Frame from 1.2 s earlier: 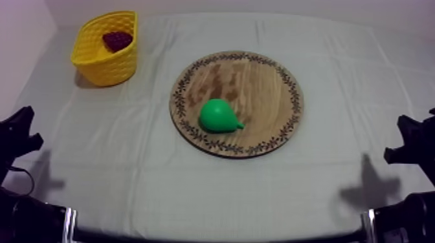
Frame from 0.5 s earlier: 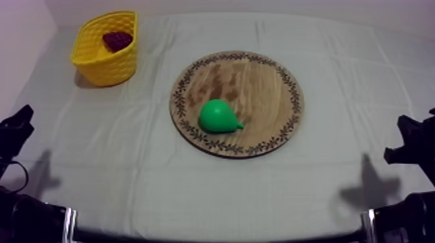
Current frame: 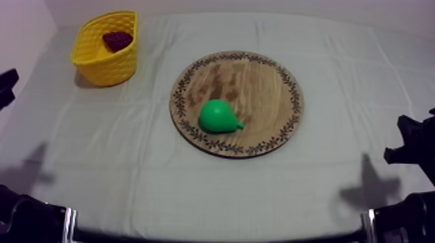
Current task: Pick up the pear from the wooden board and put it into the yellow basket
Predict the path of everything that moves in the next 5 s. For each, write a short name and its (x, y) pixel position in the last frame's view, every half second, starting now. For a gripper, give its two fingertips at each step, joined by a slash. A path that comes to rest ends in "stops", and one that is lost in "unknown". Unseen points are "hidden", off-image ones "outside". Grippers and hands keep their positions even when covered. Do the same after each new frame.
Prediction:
robot's left gripper: (18, 77)/(18, 77) (32, 10)/(32, 10) outside (169, 17)/(169, 17) (203, 50)/(203, 50) (212, 76)/(212, 76) (202, 68)/(216, 85) (187, 70)/(213, 109) (195, 89)/(214, 128) (206, 95)/(219, 129) (209, 96)/(219, 122)

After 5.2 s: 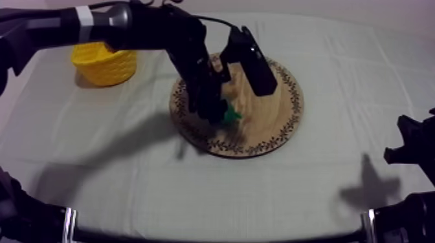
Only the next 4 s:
green toy pear: (217, 109) (179, 41) (101, 13) (92, 34) (100, 50) (103, 52) stops
robot's left gripper: (206, 94)/(217, 118) (166, 37)/(185, 53) (90, 15)/(112, 15) (78, 39)/(100, 40) (71, 33)/(103, 35) (56, 13)/(74, 12) (36, 15)/(36, 15) (29, 85)/(29, 85) (42, 113)/(42, 113)

